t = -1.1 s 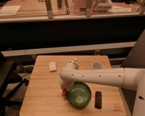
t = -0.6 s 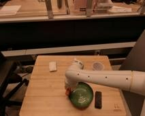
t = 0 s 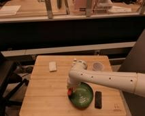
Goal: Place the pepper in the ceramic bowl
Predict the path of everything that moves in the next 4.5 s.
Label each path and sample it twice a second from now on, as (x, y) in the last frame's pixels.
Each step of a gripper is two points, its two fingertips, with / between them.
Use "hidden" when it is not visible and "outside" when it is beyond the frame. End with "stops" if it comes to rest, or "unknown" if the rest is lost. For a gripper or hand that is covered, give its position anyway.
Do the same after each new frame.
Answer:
red pepper: (70, 92) (71, 92) (71, 92) (72, 92) (72, 92) (73, 92) (73, 91) (74, 91) (74, 91) (75, 92)
robot's right gripper: (72, 89)/(71, 88) (73, 89)/(72, 88) (74, 89)/(73, 89) (74, 89)/(73, 89) (75, 89)/(74, 88) (75, 89)/(74, 88) (76, 89)/(74, 88) (77, 89)/(74, 88) (79, 90)/(72, 87) (81, 90)/(71, 86)

